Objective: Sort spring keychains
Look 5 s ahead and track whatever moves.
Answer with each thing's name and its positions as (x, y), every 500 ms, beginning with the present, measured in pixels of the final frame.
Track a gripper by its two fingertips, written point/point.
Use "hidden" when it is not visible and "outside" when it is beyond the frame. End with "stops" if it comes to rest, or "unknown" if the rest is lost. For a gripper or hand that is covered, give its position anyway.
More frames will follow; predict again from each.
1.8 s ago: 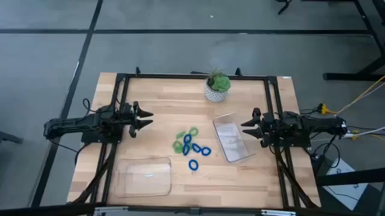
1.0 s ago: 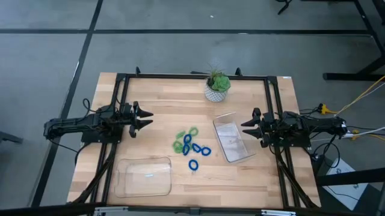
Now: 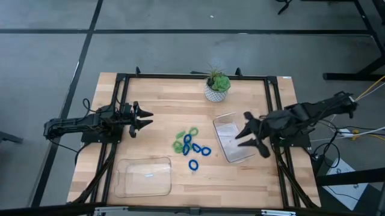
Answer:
blue spring coil ring: (206, 151) (206, 151) (206, 151) (206, 151) hidden hidden hidden hidden hidden (203, 149) (196, 146)
robot's right gripper: (237, 147)/(235, 141) (224, 151)/(222, 144) (218, 143)/(216, 136) (209, 156)/(208, 150) (207, 160)/(206, 153) (206, 155)/(204, 149) (204, 150)/(202, 145) (205, 152)/(203, 147) (204, 151)/(204, 149) (203, 147)/(203, 147) (195, 144)/(194, 144)

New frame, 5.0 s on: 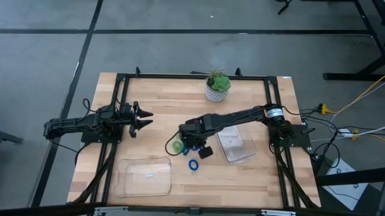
blue spring coil ring: (196, 146) (197, 140) (205, 137) (213, 135) (232, 135) (231, 133) (230, 132) hidden hidden hidden hidden
robot's right gripper: (195, 144)/(194, 144) (196, 139)/(196, 139) (205, 135)/(205, 134) (214, 133)/(214, 133) (232, 134)/(232, 133) (231, 137)/(231, 136) (229, 132)/(229, 131) (232, 128)/(232, 125) (236, 130)/(236, 123) (229, 135)/(229, 127) (220, 133)/(220, 123)

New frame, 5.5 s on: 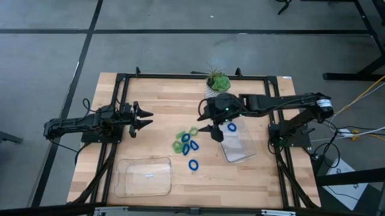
robot's right gripper: (198, 132)/(197, 122) (195, 145)/(193, 136) (197, 156)/(195, 147) (201, 160)/(196, 152) (200, 157)/(196, 149) (194, 156)/(189, 148) (198, 154)/(194, 147) (199, 153)/(196, 148) (199, 150)/(198, 150) (198, 147)/(198, 147) (189, 150)/(189, 150)

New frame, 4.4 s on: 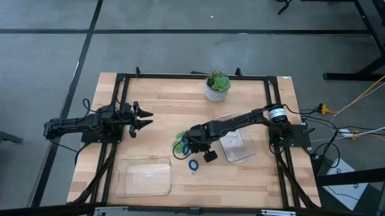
blue oval spring coil ring: hidden hidden (183, 148) (189, 145) (205, 141) (211, 130) (220, 124) (231, 123) (235, 124) (231, 125) (229, 123)
robot's right gripper: (199, 148)/(199, 148) (191, 150)/(191, 149) (185, 148)/(185, 147) (192, 145)/(192, 145) (209, 142)/(209, 142) (213, 130)/(213, 130) (224, 124)/(224, 124) (235, 125)/(235, 125) (240, 126)/(240, 126) (233, 129)/(233, 129) (229, 123)/(229, 123)

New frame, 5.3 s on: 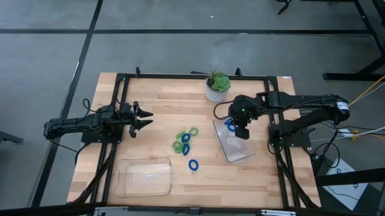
blue oval spring coil ring: (229, 122) (230, 123) (236, 132) (235, 132) (232, 138) (230, 142) stops
robot's right gripper: (230, 124)/(230, 123) (232, 125)/(232, 124) (237, 135)/(237, 134) (236, 135)/(236, 134) (235, 138)/(236, 132) (223, 139)/(222, 133) (210, 135)/(207, 128) (196, 134)/(193, 126) (187, 139)/(184, 131) (188, 139)/(186, 132) (189, 141)/(187, 133)

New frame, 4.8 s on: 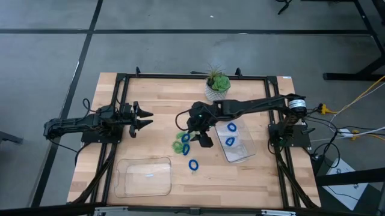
green spring coil ring: (194, 131) (194, 131) hidden hidden hidden hidden hidden hidden (186, 131) (177, 129) (167, 121)
robot's left gripper: (154, 115)/(153, 121) (154, 115)/(153, 121) (154, 115)/(153, 121) (154, 115)/(153, 121) (154, 115)/(153, 121) (154, 115)/(153, 121) (154, 115)/(153, 121) (154, 115)/(153, 121) (154, 115)/(153, 121) (154, 115)/(153, 121) (152, 109)/(151, 110)
robot's right gripper: (190, 140)/(188, 133) (192, 143)/(190, 136) (195, 149)/(192, 142) (193, 148)/(191, 142) (193, 140)/(191, 133) (195, 140)/(193, 133) (195, 139)/(194, 134) (194, 137)/(194, 137) (194, 143)/(194, 143) (178, 142)/(178, 142) (159, 118)/(159, 118)

